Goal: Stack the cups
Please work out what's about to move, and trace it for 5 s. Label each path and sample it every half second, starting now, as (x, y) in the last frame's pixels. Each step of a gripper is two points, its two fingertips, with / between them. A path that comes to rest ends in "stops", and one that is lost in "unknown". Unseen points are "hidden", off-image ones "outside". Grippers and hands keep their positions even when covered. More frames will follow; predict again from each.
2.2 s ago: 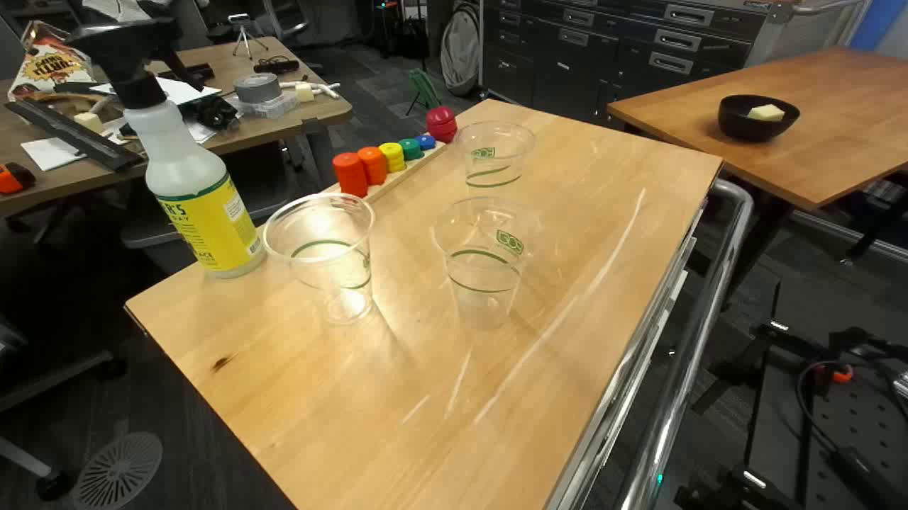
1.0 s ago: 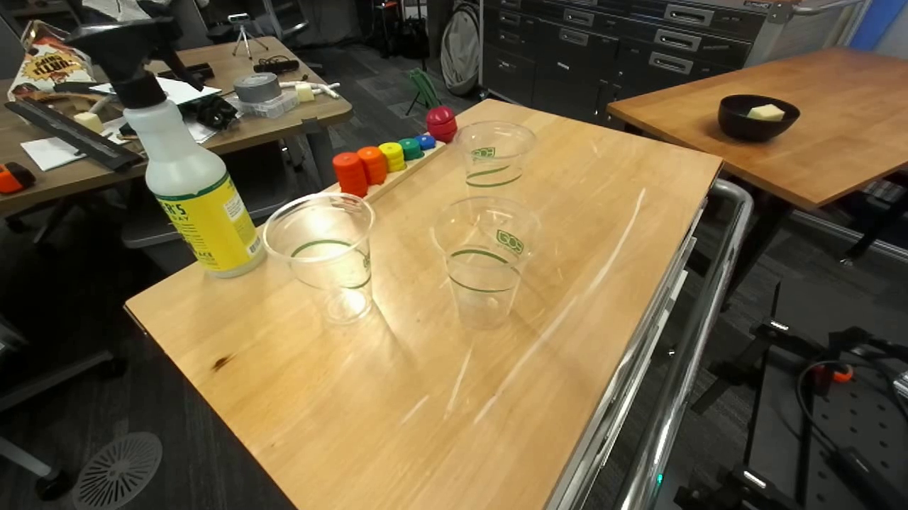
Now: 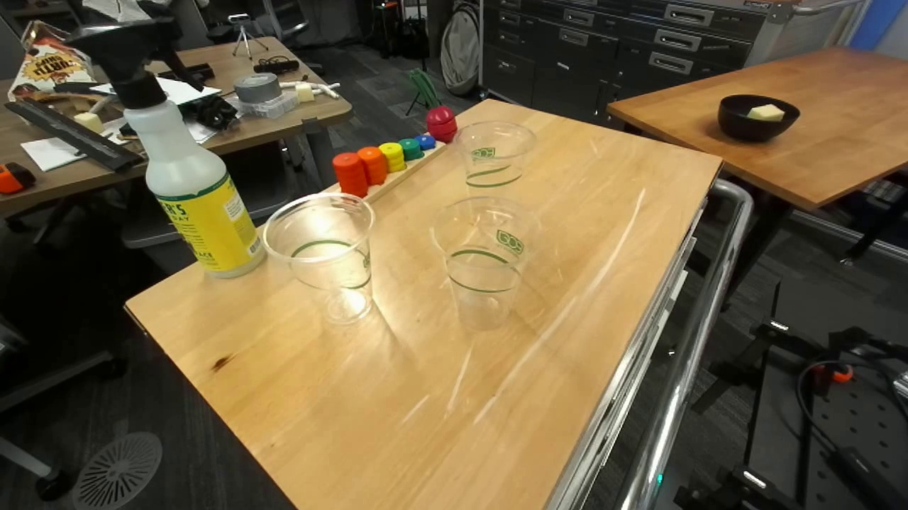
clear plastic cup with green stripe: (494, 171) (494, 171) (494, 171) (494, 171) (494, 171) (493, 171) (492, 170) (524, 121) (538, 113) (551, 108) (543, 115)
gripper: outside (635, 4)/(602, 10) (565, 49)/(523, 61) (549, 93)/(508, 109) (545, 133)/(510, 152) (521, 147)/(507, 153) (516, 153)/(513, 154) (548, 110)/(546, 111) (611, 25)/(608, 25) (601, 38)/(599, 39) (569, 88)/(567, 90)

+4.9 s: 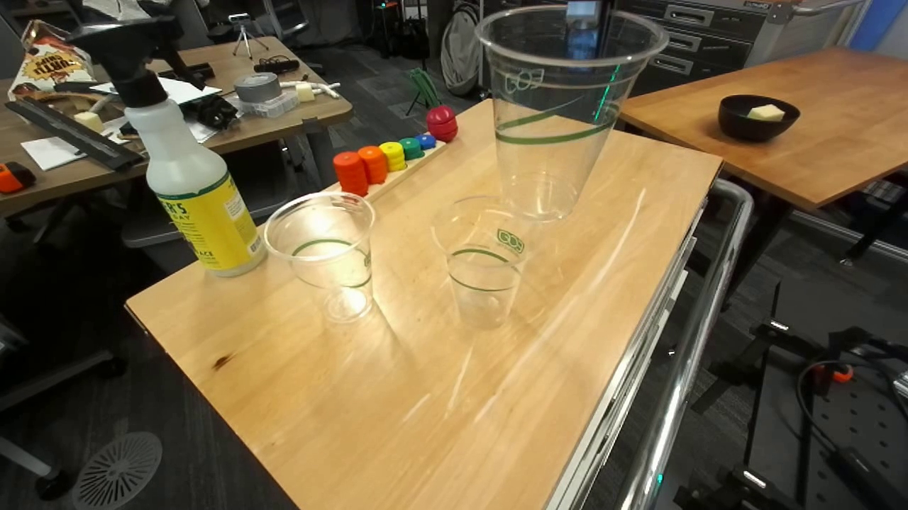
clear plastic cup with green stripe: (560, 105) (498, 140) (492, 157) (490, 203) (488, 248) (488, 248) (488, 248) (488, 248) (487, 246) (492, 220) (497, 80)
clear plastic cup with green stripe: (485, 261) (485, 261) (485, 261) (487, 258) (488, 255) (488, 255) (488, 255) (488, 255) (487, 253) (492, 228) (496, 91)
gripper: (583, 74)/(581, 76) (522, 113)/(519, 115) (517, 130)/(515, 132) (515, 163)/(512, 165) (520, 154)/(504, 172) (533, 135)/(507, 171) (526, 175)/(500, 214) (510, 201)/(488, 232) (507, 234)/(501, 241) (516, 217)/(515, 218) (532, 82)/(529, 83)

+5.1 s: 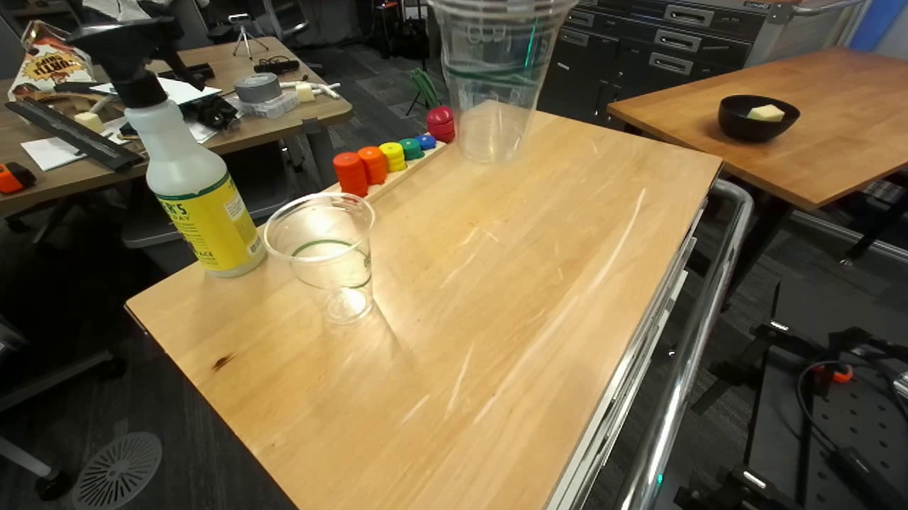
clear plastic cup with green stripe: (498, 61) (401, 64) (304, 66) (247, 77) (269, 105) (292, 133) (302, 156) (293, 171) (300, 197) (326, 240) (325, 243)
clear plastic cup with green stripe: (497, 72) (402, 76) (308, 80) (253, 91) (274, 118) (296, 144) (306, 166) (297, 179) (303, 205) (329, 247) (328, 250)
gripper: (531, 61)/(529, 61) (455, 31)/(451, 32) (333, 60)/(328, 61) (308, 73)/(304, 74) (343, 109)/(339, 111) (352, 130)/(349, 131) (354, 152)/(351, 153) (343, 162)/(340, 164) (334, 170)/(327, 173) (336, 137)/(291, 155) (386, 64)/(335, 79)

